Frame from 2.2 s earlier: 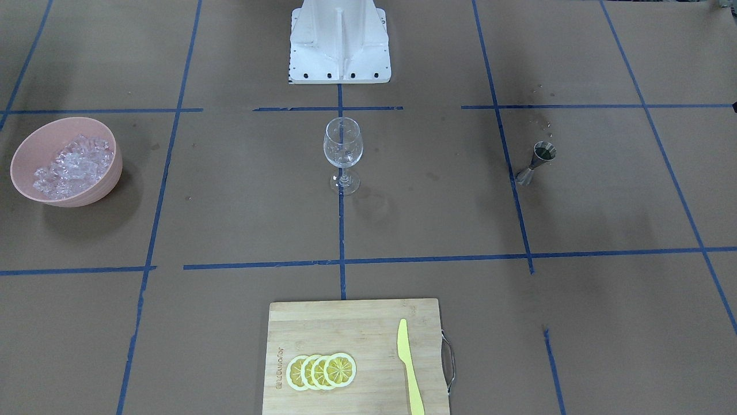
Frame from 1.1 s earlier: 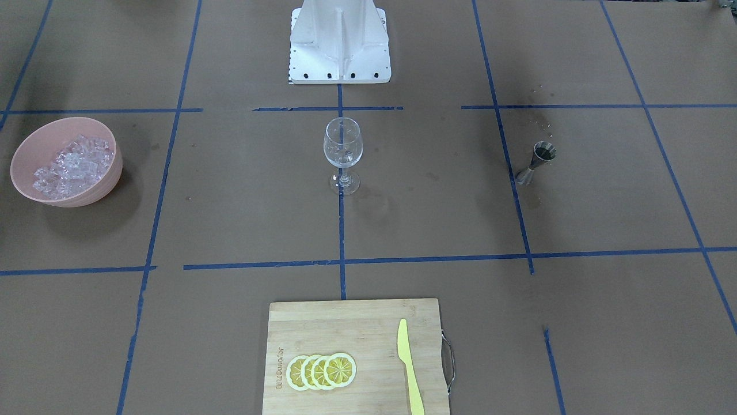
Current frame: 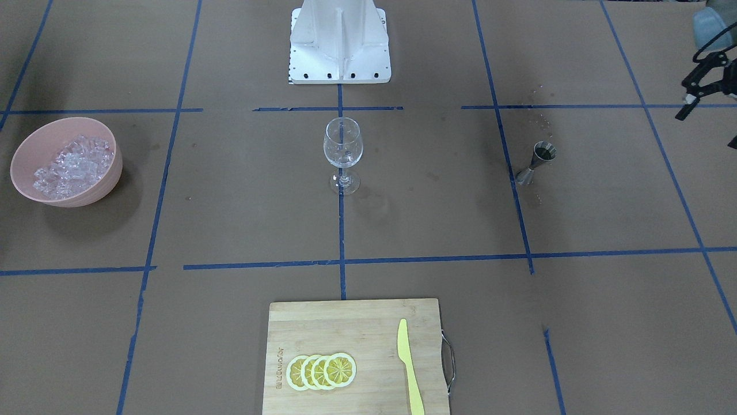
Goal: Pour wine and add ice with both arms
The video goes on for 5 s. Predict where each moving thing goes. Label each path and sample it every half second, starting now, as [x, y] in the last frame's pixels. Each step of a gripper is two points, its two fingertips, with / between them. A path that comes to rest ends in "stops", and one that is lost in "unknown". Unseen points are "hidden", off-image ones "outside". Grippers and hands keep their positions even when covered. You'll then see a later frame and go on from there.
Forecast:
robot's left gripper: [727, 148]/[678, 122] [644, 153]/[598, 133] [596, 152]/[553, 141] [565, 151]/[525, 143] [553, 161]/[515, 155] [551, 168]/[514, 162] [545, 171]/[523, 168] stops

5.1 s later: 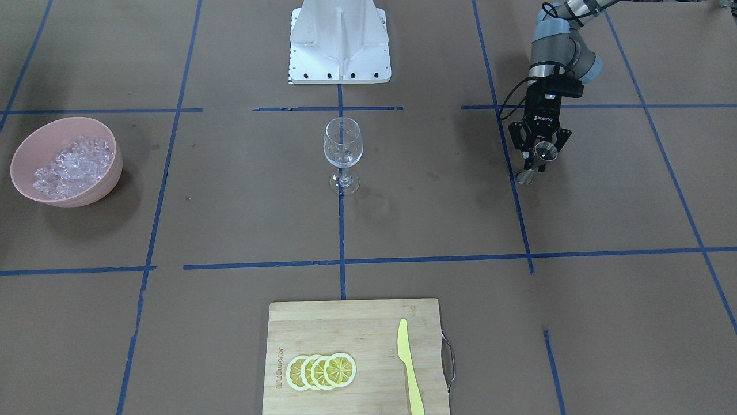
steel jigger: [537, 163] [539, 163] [526, 161] [511, 158] [496, 156] [478, 157] [455, 162] [421, 155] [396, 148] [386, 144] [384, 142]
robot's left gripper: [542, 172]/[528, 170] [540, 173]/[528, 172] [538, 172]/[529, 170] [529, 166]/[519, 164] [497, 168]/[487, 166] [482, 172]/[471, 169] [459, 175]/[448, 173] [425, 171]/[415, 170] [401, 161]/[391, 160] [389, 157]/[380, 156] [384, 152]/[377, 153]

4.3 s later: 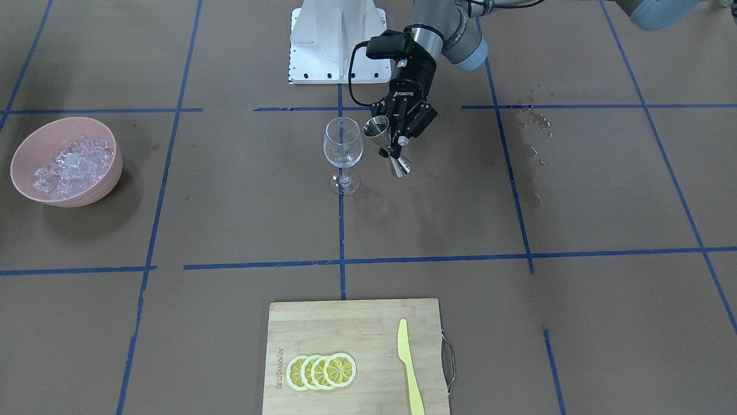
steel jigger: [387, 145] [385, 143] [383, 141] [381, 138] [378, 136] [374, 133] [373, 130] [373, 119] [402, 119] [442, 121] [494, 132]
robot's left gripper: [394, 159]/[385, 158] [385, 154]/[377, 154] [382, 149]/[377, 151] [385, 147]/[382, 150] [382, 144]/[381, 148] [377, 141]/[377, 145] [375, 138]/[376, 143] [375, 128]/[373, 133] [385, 137]/[379, 137] [449, 131]/[440, 128] [494, 145]/[484, 141]

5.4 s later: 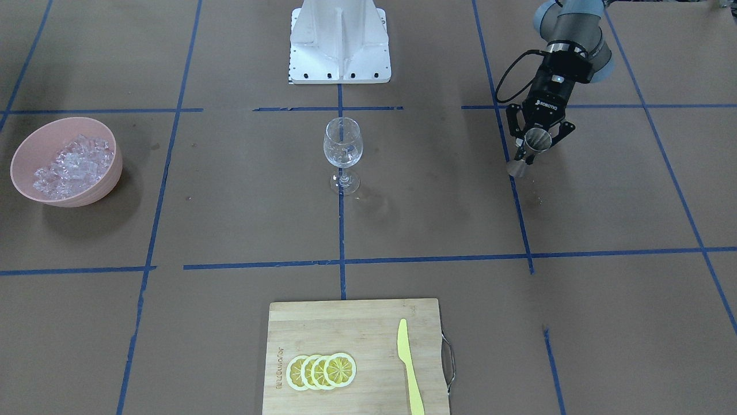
steel jigger: [530, 151] [540, 161] [551, 172] [547, 170] [539, 166] stops
robot's left gripper: [528, 164]/[519, 161] [553, 181]/[543, 179] [554, 186]/[545, 184] [541, 180]/[532, 178] [536, 176]/[528, 174] [537, 175]/[524, 173] [553, 169]/[515, 161] [568, 161]/[528, 153] [581, 167]/[537, 157] [666, 210]/[612, 199] outside/[724, 226]

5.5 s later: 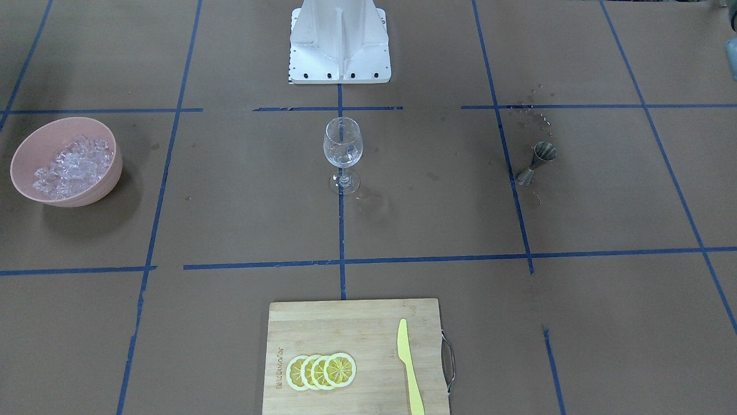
clear ice cube: [70, 159] [70, 159] [70, 159] [70, 159] [70, 159] [70, 159] [70, 159] [70, 159] [102, 155] [141, 149] [180, 144]
robot's right gripper: outside outside outside [4, 139]/outside [68, 153]/[25, 158] [80, 153]/[47, 157] [85, 156]/[55, 159] [84, 159]/[63, 161] [88, 156]/[77, 158] [110, 150]/[98, 153] [175, 147]/[162, 149]

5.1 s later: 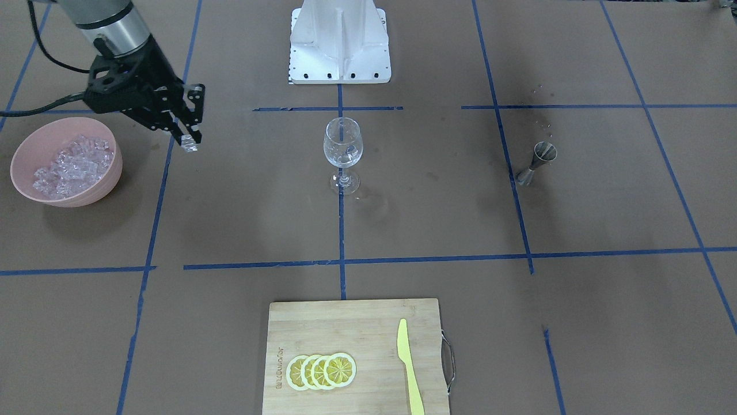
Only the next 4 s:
clear ice cube: [189, 143] [280, 127] [313, 125] [335, 124] [339, 146] [341, 156] stops
robot's right gripper: [201, 142]/[188, 144] [289, 127]/[276, 128] [336, 130]/[323, 131] [342, 126]/[329, 127] [349, 123]/[329, 124] [358, 119]/[311, 122] [290, 155]/[239, 161] [136, 184]/[80, 196] outside

